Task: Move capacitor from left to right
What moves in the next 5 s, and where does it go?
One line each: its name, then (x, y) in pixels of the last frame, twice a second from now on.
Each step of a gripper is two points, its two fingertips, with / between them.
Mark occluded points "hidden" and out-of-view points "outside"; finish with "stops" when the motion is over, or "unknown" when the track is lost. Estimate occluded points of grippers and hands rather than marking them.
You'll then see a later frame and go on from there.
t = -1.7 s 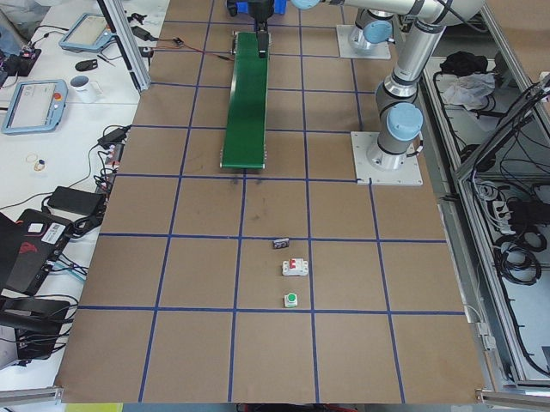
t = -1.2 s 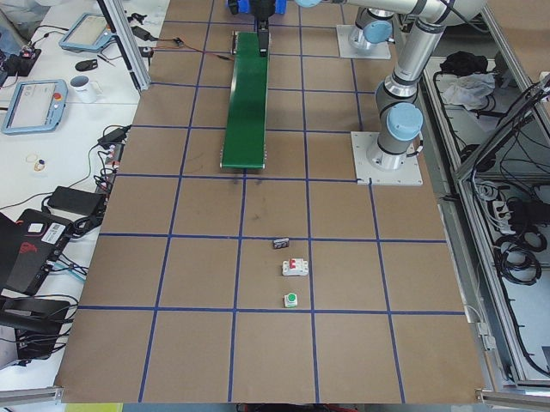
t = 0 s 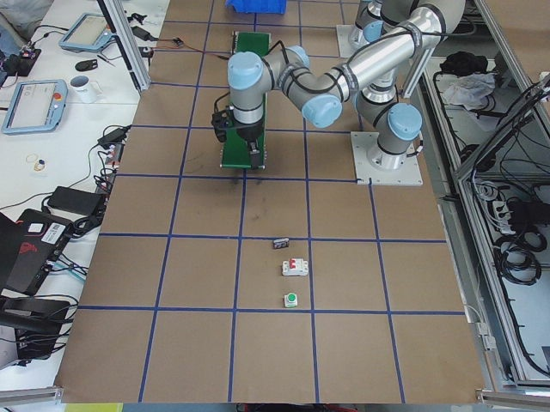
small dark cylindrical capacitor: (281, 244) (281, 244) (281, 244) (281, 244) (281, 244) (280, 232) (276, 211) (259, 184) (242, 156) (235, 142) (235, 137)
robot's left gripper: (255, 168)/(249, 147) (274, 229)/(269, 205) (278, 245)/(273, 221) (277, 251)/(271, 228) (281, 252)/(277, 236) (283, 248)/(281, 239) (275, 215)/(274, 207) (251, 170)/(252, 164) (237, 154)/(238, 147) (235, 147)/(236, 141) (235, 146)/(236, 137)
robot's right gripper: outside outside outside outside outside outside outside outside outside (263, 1)/outside (251, 16)/(254, 6)

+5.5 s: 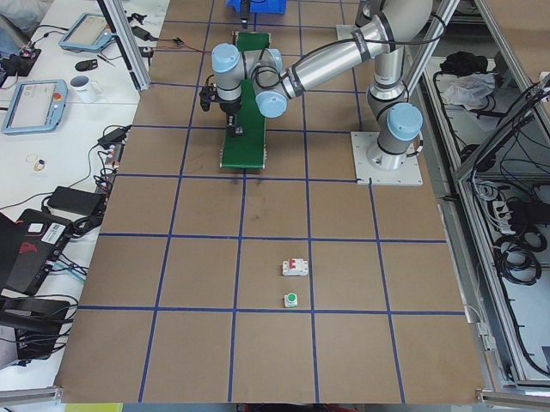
small dark cylindrical capacitor: (235, 130) (236, 124) (237, 117) (238, 109) (239, 101) (240, 93) (241, 87) (241, 81) (242, 73) (242, 66) (243, 61)
robot's left gripper: (234, 136)/(234, 122) (249, 102)/(250, 84) (263, 67)/(264, 48) (258, 55)/(259, 37) (249, 56)/(250, 38) stops
robot's right gripper: (245, 28)/(248, 21) (242, 35)/(244, 28) (241, 41)/(246, 35) (240, 44)/(245, 38) (238, 45)/(243, 39) (239, 45)/(241, 39) (242, 48)/(244, 41) stops

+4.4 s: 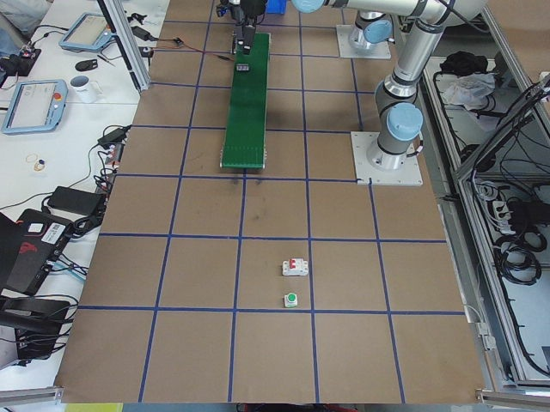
robot's right gripper: (242, 50)/(245, 43) (242, 50)/(245, 43) (243, 50)/(246, 44) (245, 51)/(246, 46) (244, 42)/(245, 39) (249, 0)/outside outside outside outside outside outside

